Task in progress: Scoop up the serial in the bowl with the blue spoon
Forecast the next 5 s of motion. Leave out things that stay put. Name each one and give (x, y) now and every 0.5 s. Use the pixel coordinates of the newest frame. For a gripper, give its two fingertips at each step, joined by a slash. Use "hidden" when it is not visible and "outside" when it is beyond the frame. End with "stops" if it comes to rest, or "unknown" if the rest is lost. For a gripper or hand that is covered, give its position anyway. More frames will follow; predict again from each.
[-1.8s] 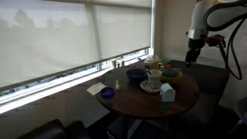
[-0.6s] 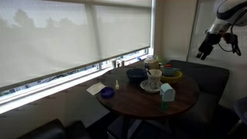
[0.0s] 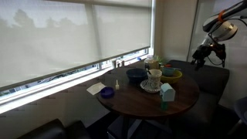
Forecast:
gripper: (197, 71)/(193, 65) (193, 73)/(189, 67) (185, 71)/(182, 62) (183, 71)/(181, 63) (182, 72)/(181, 63) (179, 71)/(178, 62) (177, 72)/(176, 63) (176, 72)/(175, 64) (176, 71)/(175, 64) (175, 70)/(175, 66) (175, 68)/(175, 66)

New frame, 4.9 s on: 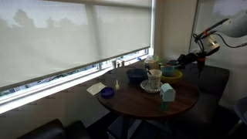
light blue scoop: (169, 69) (172, 66) (172, 68) (173, 70) (173, 71) (173, 71) (173, 71) (173, 71) (173, 70) (173, 70) (173, 66)
gripper: (175, 68)/(175, 67) (177, 64)/(177, 62) (179, 63)/(179, 62) (178, 68)/(177, 66) (178, 70)/(176, 64) (178, 69)/(177, 64) (180, 70)/(179, 65) (180, 69)/(179, 65) (180, 68)/(179, 65) (179, 66)/(179, 65) (181, 61)/(181, 60)

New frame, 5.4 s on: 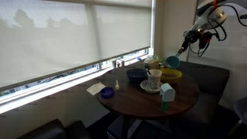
light blue scoop: (173, 61) (171, 61) (170, 62) (172, 62) (173, 62) (169, 62) (168, 65) (168, 69) (165, 73) (164, 75) (168, 76)
gripper: (180, 55)/(180, 54) (178, 54)/(178, 53) (176, 54)/(176, 54) (165, 54)/(166, 54) (175, 53)/(175, 53) (172, 53)/(172, 53) (167, 58)/(167, 58) (168, 61)/(168, 62) (165, 66)/(165, 67) (164, 67)/(164, 68) (171, 69)/(171, 69)

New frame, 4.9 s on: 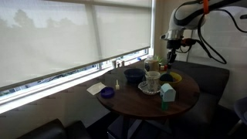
light blue scoop: (167, 76) (171, 76) (172, 76) (173, 75) (170, 69) (167, 61) (163, 53) (150, 48) (140, 55) (137, 64) (138, 69)
gripper: (169, 69)/(169, 69) (175, 68)/(175, 68) (178, 69)/(178, 68) (178, 70)/(179, 69) (178, 69)/(178, 68) (174, 63)/(174, 62) (172, 50)/(173, 49) (160, 44)/(160, 43) (145, 49)/(145, 48) (143, 60)/(142, 59) (142, 62)/(142, 62)

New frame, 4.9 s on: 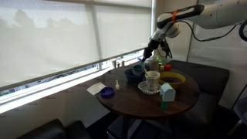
light blue scoop: (139, 69) (136, 69) (134, 66) (132, 60) (132, 54) (145, 49) (173, 53) (178, 57) (169, 66) (167, 73) (170, 75)
gripper: (143, 62)/(143, 62) (139, 63)/(138, 63) (138, 60)/(138, 61) (136, 55)/(136, 56) (135, 51)/(135, 52) (149, 41)/(149, 41) (179, 45)/(179, 45) (187, 51)/(188, 50) (174, 60)/(174, 59) (173, 66)/(173, 65) (179, 67)/(178, 63)

